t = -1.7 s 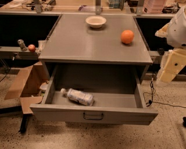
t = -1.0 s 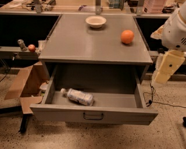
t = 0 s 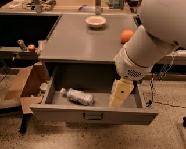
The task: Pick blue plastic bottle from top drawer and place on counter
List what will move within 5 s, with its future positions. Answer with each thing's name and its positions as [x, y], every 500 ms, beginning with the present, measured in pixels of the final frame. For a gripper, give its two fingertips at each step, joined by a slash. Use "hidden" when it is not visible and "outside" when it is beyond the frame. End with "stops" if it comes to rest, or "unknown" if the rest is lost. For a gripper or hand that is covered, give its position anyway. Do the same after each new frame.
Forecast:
robot gripper with yellow fingers: [113, 108]/[115, 59] [104, 111]/[108, 67] [93, 112]/[99, 73] [84, 111]/[93, 76] [80, 106]/[90, 77] [77, 103]/[88, 77] [76, 101]/[87, 78] [74, 99]/[85, 79] [71, 98]/[83, 80] [70, 100]/[81, 82] [70, 102]/[80, 85]

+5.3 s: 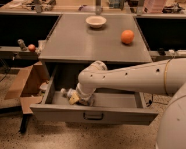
clear plastic bottle with blue label: [78, 97] [80, 96] [81, 94] [86, 84] [94, 77] [95, 77] [95, 68] [94, 53] [90, 43] [86, 41] [84, 40]
robot gripper with yellow fingers: [71, 103]/[80, 87] [75, 102]/[82, 92] [76, 99]/[83, 91] [81, 89]/[87, 81] [89, 83]/[94, 75] [90, 82]/[96, 74] [90, 73]/[96, 65] [88, 59]/[95, 51] [86, 48]/[93, 40] [81, 44]/[88, 37] [79, 44]/[86, 36]

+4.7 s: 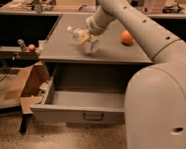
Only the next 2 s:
clear plastic bottle with blue label: [85, 40] [84, 40] [84, 42] [84, 44] [84, 46]
robot gripper with yellow fingers: [80, 43]/[86, 36] [79, 44]/[85, 36] [77, 43]/[86, 35] [75, 42]/[87, 32] [73, 40]/[89, 29]

